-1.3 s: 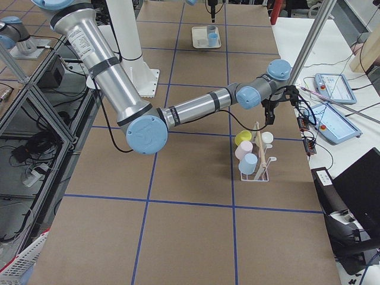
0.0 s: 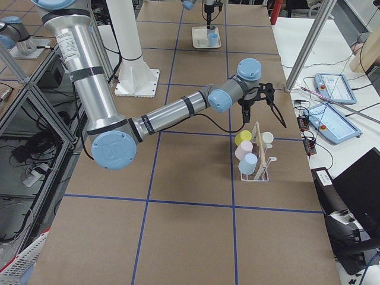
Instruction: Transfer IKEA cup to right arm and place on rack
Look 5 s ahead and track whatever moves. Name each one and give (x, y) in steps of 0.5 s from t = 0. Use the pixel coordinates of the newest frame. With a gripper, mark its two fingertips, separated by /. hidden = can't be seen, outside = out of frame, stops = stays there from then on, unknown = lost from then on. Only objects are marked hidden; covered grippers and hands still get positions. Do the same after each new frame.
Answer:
grey cup: (211, 31) (214, 25) (217, 19) (221, 12) (216, 15) (211, 18) (206, 20) (204, 20) stops
robot's left gripper: (208, 28)/(208, 29) (210, 25)/(210, 26) (213, 14)/(213, 14) (218, 9)/(218, 9) (219, 16)/(219, 16) (208, 28)/(208, 27) (203, 26)/(204, 25) (201, 24)/(201, 24) (198, 25)/(198, 25) (198, 25)/(198, 25) (196, 28)/(200, 22)
robot's right gripper: (244, 104)/(245, 121) (243, 105)/(244, 121) (240, 99)/(241, 115) (231, 77)/(229, 94) (226, 58)/(223, 75) (217, 42)/(214, 59) (208, 25)/(205, 43) (205, 20)/(203, 37) (204, 18)/(202, 34) (203, 17)/(202, 33) (203, 18)/(202, 30)

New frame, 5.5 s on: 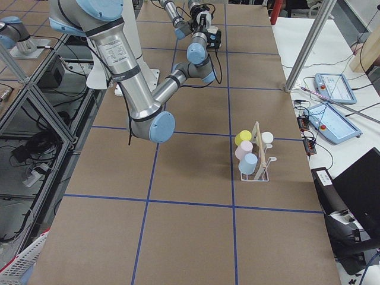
grey cup: (204, 20) (224, 41) (244, 63) (264, 85) (270, 103) (274, 121) (278, 137) (277, 140) (275, 143) (272, 145) (270, 148)
robot's left gripper: (198, 29)/(207, 15) (215, 31)/(222, 19) (230, 24)/(236, 18) (236, 20)/(241, 16) (238, 17)/(242, 15) (237, 16)/(241, 14) stops
robot's right gripper: (205, 17)/(204, 29) (222, 26)/(222, 39) (244, 52)/(245, 64) (263, 78)/(264, 91) (272, 109)/(275, 121) (274, 126)/(276, 137) (277, 128)/(279, 140) (276, 132)/(278, 144) (274, 133)/(275, 145) (272, 135)/(273, 147) (269, 136)/(270, 147)

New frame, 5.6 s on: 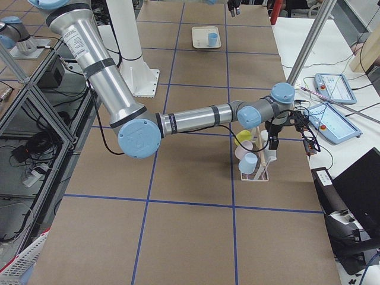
light blue cup: (213, 40) (213, 40) (213, 40) (213, 40) (213, 40) (213, 40) (213, 38) (214, 36) (214, 34) (212, 30) (208, 26)
robot's left gripper: (234, 16)/(238, 14) (229, 21)/(234, 20) (225, 21)/(227, 23) (219, 20)/(219, 27) (214, 27)/(214, 34) (211, 34)/(211, 38) (209, 37)/(209, 37) (213, 27)/(213, 27) (216, 28)/(216, 28) (212, 38)/(212, 37) (206, 35)/(206, 35)
robot's right gripper: (269, 132)/(271, 148) (271, 127)/(273, 143) (273, 122)/(274, 138) (273, 122)/(275, 138) (272, 120)/(274, 136) (272, 110)/(274, 126) (271, 106)/(274, 123) (271, 100)/(272, 117) (251, 76)/(250, 93) (230, 50)/(228, 67) (209, 29)/(208, 46)

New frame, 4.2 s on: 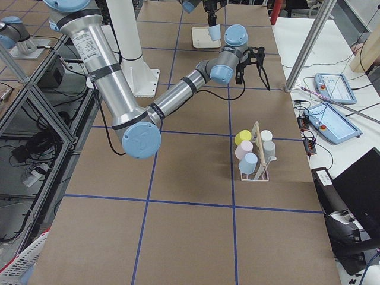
light blue cup: (214, 33) (210, 29) (206, 25) (202, 21) (200, 21) (198, 21) (196, 21) (197, 20) (203, 23) (226, 43) (245, 70)
robot's left gripper: (214, 33)/(214, 33) (211, 37)/(211, 37) (203, 33)/(203, 33) (199, 27)/(200, 27) (195, 26)/(196, 26) (193, 26)/(193, 26) (192, 26)/(193, 26) (190, 31)/(196, 22) (193, 28)/(202, 15) (205, 30)/(211, 16) (219, 34)/(221, 24)
robot's right gripper: (242, 65)/(240, 81) (222, 41)/(220, 58) (205, 25)/(203, 42) (200, 20)/(198, 36) (198, 17)/(197, 34) (198, 16)/(196, 33) (197, 17)/(196, 30) (198, 17)/(197, 29) (203, 18)/(202, 30) (225, 38)/(225, 50) (251, 66)/(253, 79)

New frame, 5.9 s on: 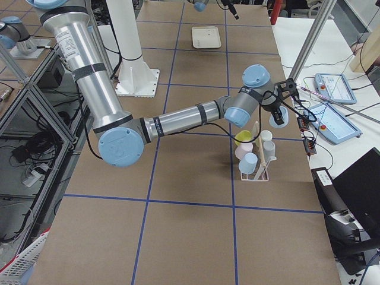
light blue cup: (278, 118) (280, 131) (281, 145) (280, 155) (277, 159) (274, 164) stops
robot's left gripper: (237, 16)/(238, 18) (236, 10)/(236, 15) (234, 9)/(235, 15) (234, 9)/(235, 15) (234, 9)/(235, 15) (234, 9)/(235, 14) (233, 8)/(233, 13) (229, 1)/(227, 7) outside/(221, 1) outside/(214, 3) outside/(213, 3)
robot's right gripper: (278, 111)/(283, 123) (285, 133)/(290, 146) (283, 142)/(287, 155) (280, 145)/(283, 158) (276, 148)/(279, 161) (273, 147)/(278, 164) (275, 144)/(280, 161) (264, 144)/(267, 162) (241, 158)/(241, 176) (232, 158)/(230, 176) (227, 156)/(226, 175)

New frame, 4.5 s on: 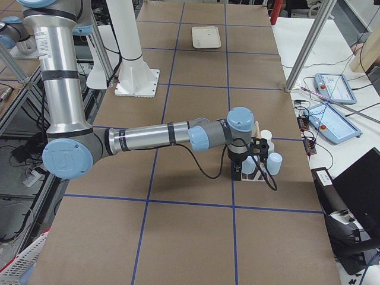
robot's right gripper: (232, 158)/(231, 176) (227, 156)/(226, 175) (223, 159)/(221, 177) (220, 164)/(218, 184) (217, 172)/(217, 192) (217, 174)/(216, 194) (216, 174)/(215, 194) (215, 174)/(214, 194) (215, 172)/(214, 192) (215, 171)/(214, 191) (216, 169)/(215, 189)

